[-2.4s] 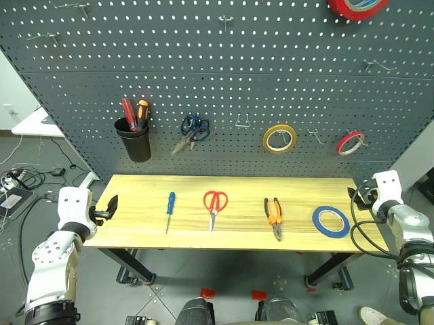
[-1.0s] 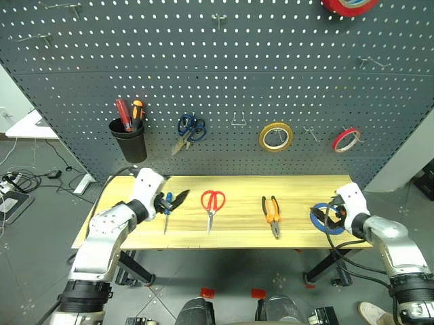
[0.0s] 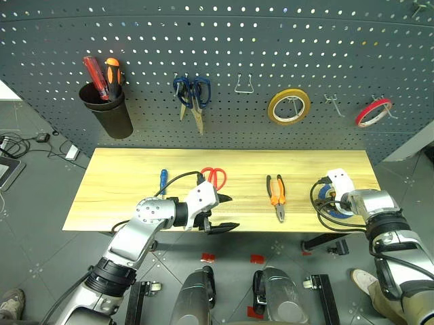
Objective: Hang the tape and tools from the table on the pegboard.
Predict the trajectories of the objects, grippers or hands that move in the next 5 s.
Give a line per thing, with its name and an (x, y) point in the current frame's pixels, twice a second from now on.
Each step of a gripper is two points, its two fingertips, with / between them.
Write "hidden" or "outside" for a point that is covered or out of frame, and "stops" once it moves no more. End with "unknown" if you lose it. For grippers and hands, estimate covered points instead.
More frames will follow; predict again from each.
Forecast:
blue tape roll: (336, 201) (343, 186) (343, 150) (343, 119) (334, 116) (326, 111) (323, 108) (321, 108) (320, 109) (322, 109) (325, 110)
orange-handled pliers: (277, 197) (280, 197) (279, 196) (277, 196) (276, 195) (274, 194) (272, 192) (263, 171) (243, 121) (237, 88) (232, 55)
blue screwdriver: (163, 188) (166, 187) (164, 188) (161, 189) (161, 189) (159, 189) (157, 190) stops
left gripper: (240, 224)/(233, 199) (248, 206)/(238, 182) (260, 173)/(246, 149) (258, 173)/(244, 150) (220, 210)/(212, 186) (203, 233)/(198, 207) (203, 232)/(197, 206) (194, 200)/(180, 180) (186, 166)/(164, 152) (190, 155)/(168, 142) (194, 144)/(171, 131)
right gripper: (321, 203)/(338, 194) (330, 195)/(340, 191) (325, 166)/(332, 163) (318, 142)/(326, 139) (282, 177)/(299, 172) (266, 195)/(285, 191) (267, 196)/(279, 194) (260, 178)/(268, 176) (242, 134)/(249, 132) (236, 104)/(244, 102) (231, 74)/(239, 72)

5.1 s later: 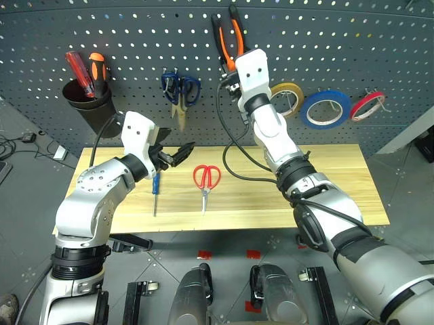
orange-handled pliers: (231, 49) (238, 63) (242, 68) (245, 72) (244, 73) (245, 75) (243, 74) (241, 74) (239, 74) stops
red-handled scissors: (206, 186) (208, 185) (208, 184) (210, 184) (210, 185) (207, 184) (204, 182) (201, 178) (198, 175) (204, 192) (205, 196)
left gripper: (195, 142)/(172, 129) (201, 162)/(175, 153) (203, 186)/(175, 181) (209, 198)/(181, 196) (214, 197)/(190, 193) (204, 198)/(196, 196) (199, 197)/(194, 195) (196, 192)/(191, 190) (192, 187)/(188, 185) (198, 207)/(189, 202) (199, 209)/(177, 201)
right gripper: (230, 68)/(238, 66) (236, 107)/(249, 101) (240, 142)/(259, 133) (235, 175)/(256, 161) (226, 196)/(243, 177) (229, 199)/(246, 179) (228, 193)/(246, 170) (227, 185)/(246, 159) (226, 177)/(245, 149) (228, 193)/(245, 170) (228, 197)/(246, 175)

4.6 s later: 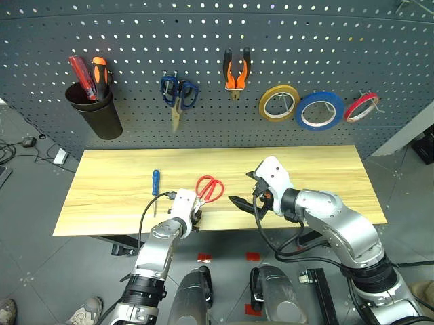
red-handled scissors: (205, 196) (205, 196) (205, 196) (207, 198) (203, 188) (192, 154) (180, 121) (176, 113) (176, 110) (176, 107) (174, 103)
left gripper: (199, 211)/(189, 205) (199, 209)/(174, 200) (205, 213)/(184, 200) (198, 213)/(192, 209) (194, 204)/(189, 201) (184, 172)/(180, 170) (172, 144)/(168, 143) (170, 139)/(161, 137) (172, 164)/(141, 160) (156, 196)/(127, 195) (162, 190)/(143, 190)
right gripper: (228, 196)/(245, 174) (228, 197)/(246, 175) (226, 195)/(243, 173) (229, 192)/(247, 172) (228, 191)/(247, 170) (221, 181)/(240, 153) (218, 160)/(242, 134) (215, 155)/(238, 129) (210, 158)/(233, 131) (206, 177)/(227, 152) (200, 179)/(219, 153)

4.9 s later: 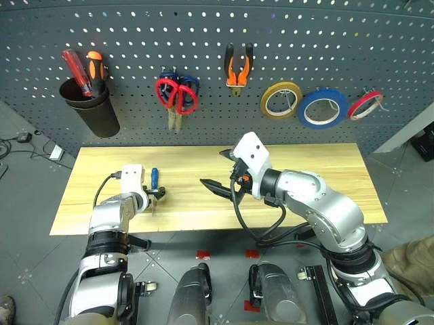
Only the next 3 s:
blue tape roll: (323, 108) (323, 107) (321, 110) (317, 118) (310, 119) (303, 119) (298, 120)
orange-handled pliers: (237, 70) (237, 68) (236, 73) (237, 83) (231, 86) (224, 88) (219, 89)
red-handled scissors: (174, 103) (172, 102) (172, 105) (177, 112) (172, 114) (166, 116) (163, 119)
blue screwdriver: (154, 189) (149, 180) (119, 148) (59, 103) (67, 87) (85, 105) (97, 116)
left gripper: (163, 191)/(140, 190) (153, 179)/(146, 179) (122, 146)/(117, 145) (64, 97)/(56, 97) (80, 78)/(57, 78) (104, 88)/(68, 89) (121, 108)/(77, 110)
right gripper: (199, 179)/(219, 152) (200, 179)/(219, 152) (196, 170)/(217, 141) (189, 150)/(214, 122) (182, 140)/(210, 113) (182, 140)/(210, 113) (191, 142)/(218, 116)

